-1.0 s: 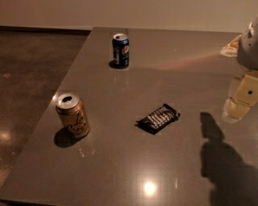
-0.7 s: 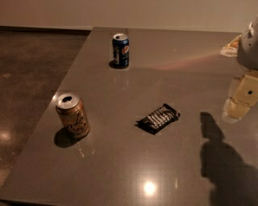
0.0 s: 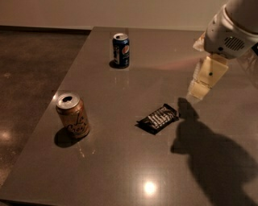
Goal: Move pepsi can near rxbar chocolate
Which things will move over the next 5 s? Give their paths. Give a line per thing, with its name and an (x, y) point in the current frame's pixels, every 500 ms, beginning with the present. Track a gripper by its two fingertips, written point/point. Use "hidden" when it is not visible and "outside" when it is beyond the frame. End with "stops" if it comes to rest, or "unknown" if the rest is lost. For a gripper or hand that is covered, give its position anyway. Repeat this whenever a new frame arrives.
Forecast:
blue pepsi can: (121, 51) (121, 51) (121, 51) (121, 51) (121, 51) (121, 51) (121, 51) (121, 51) (121, 52) (126, 53) (128, 60)
robot gripper: (192, 101)/(194, 47) (165, 88)/(176, 43) (144, 79)/(162, 39) (128, 72)/(147, 36) (120, 66)/(139, 33) (113, 60)/(132, 31) (107, 57)/(126, 31) (104, 54)/(122, 33) (110, 52)/(122, 41) (115, 53)/(127, 42) (118, 61)/(130, 49)

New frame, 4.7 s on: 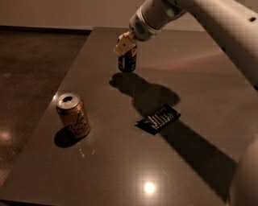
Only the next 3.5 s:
blue pepsi can: (127, 54) (129, 63) (133, 72) (137, 80) (141, 85) (146, 87) (148, 87) (150, 86)
robot gripper: (117, 54)/(129, 43) (119, 64)/(131, 52) (122, 74)/(134, 61) (126, 83)/(138, 69) (131, 89)/(143, 74) (135, 92)/(148, 75) (136, 97)/(153, 70) (137, 99)/(157, 68)

